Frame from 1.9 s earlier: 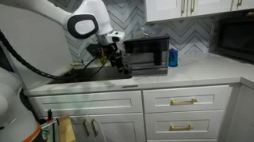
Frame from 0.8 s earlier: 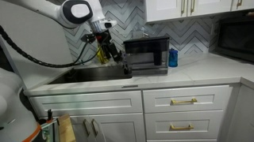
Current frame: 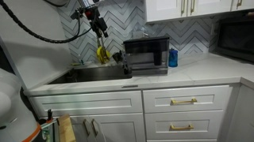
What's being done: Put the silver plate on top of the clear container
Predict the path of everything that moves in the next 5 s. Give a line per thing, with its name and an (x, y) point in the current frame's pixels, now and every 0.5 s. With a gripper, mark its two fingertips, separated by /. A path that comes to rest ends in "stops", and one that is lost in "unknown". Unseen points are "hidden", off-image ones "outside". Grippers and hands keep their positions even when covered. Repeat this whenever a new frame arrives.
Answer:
gripper: (107, 37)/(101, 38) (107, 37)/(101, 38) (106, 38)/(100, 37) (111, 39)/(106, 37) (120, 44)/(118, 40) (122, 45)/(120, 41) (126, 49)/(125, 44) (131, 53)/(130, 46) (131, 52)/(131, 46) (129, 55)/(130, 49) (129, 55)/(131, 50)

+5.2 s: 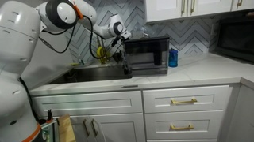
silver plate: hidden hidden hidden hidden hidden hidden hidden (131, 36) (126, 30) (123, 24) (125, 20)
gripper: (130, 55)/(132, 50) (131, 56)/(133, 50) (134, 55)/(135, 51) (134, 52)/(135, 49) (135, 51)/(135, 49) (136, 49)/(136, 49) (135, 44)/(135, 44) (132, 35)/(132, 35) (127, 28)/(126, 28) (122, 22)/(122, 22) (123, 21)/(123, 21)

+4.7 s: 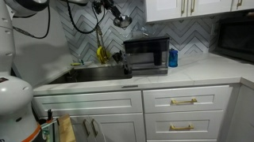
silver plate: (123, 21) (127, 18) (132, 15) (138, 12) (139, 11) (140, 12) (146, 15) (151, 18) (153, 23) (154, 30) (154, 35)
gripper: (123, 21)/(123, 21) (123, 21)/(123, 21) (131, 16)/(131, 17) (136, 13)/(136, 14) (137, 13)/(137, 14) (137, 14)/(137, 14) (137, 14)/(137, 15) (148, 18)/(148, 19) (150, 27)/(150, 28) (151, 34)/(151, 34) (152, 36)/(151, 37)

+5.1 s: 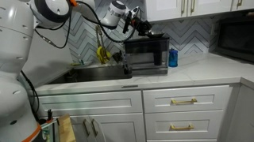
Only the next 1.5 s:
gripper: (152, 36)/(152, 37) (153, 32)/(150, 37) (147, 29)/(141, 36) (131, 21)/(124, 27)

